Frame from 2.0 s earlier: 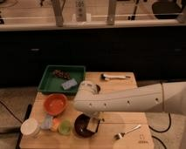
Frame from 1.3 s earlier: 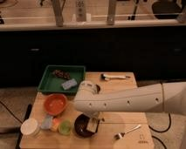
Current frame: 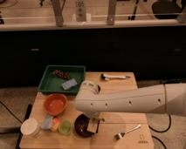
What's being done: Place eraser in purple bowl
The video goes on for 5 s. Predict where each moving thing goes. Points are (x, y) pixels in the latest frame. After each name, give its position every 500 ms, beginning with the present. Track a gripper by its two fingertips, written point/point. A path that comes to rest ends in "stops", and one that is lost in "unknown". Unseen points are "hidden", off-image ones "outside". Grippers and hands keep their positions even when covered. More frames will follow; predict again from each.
robot's right gripper: (97, 119)/(88, 118) (97, 119)/(88, 117) (96, 118)/(89, 117) (96, 118)/(88, 117) (96, 118)/(87, 117) (96, 118)/(87, 117) (94, 117)/(88, 116) (94, 117)/(87, 116) (93, 117)/(88, 116) stops

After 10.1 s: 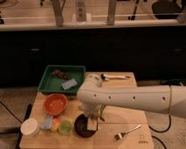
robot's right gripper: (91, 117)/(88, 117) (91, 117)/(88, 117) (91, 117)/(88, 117) (91, 117)/(88, 118) (91, 117)/(88, 118) (91, 117)/(88, 117) (91, 117)/(88, 117) (91, 117)/(88, 117) (91, 117)/(88, 118) (91, 117)/(88, 118) (96, 117)/(80, 118)

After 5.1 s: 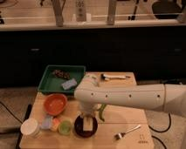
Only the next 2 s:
wooden block eraser: (88, 121) (87, 123) (87, 125) stops
robot's right gripper: (96, 117)/(79, 118) (96, 116)/(74, 119) stops

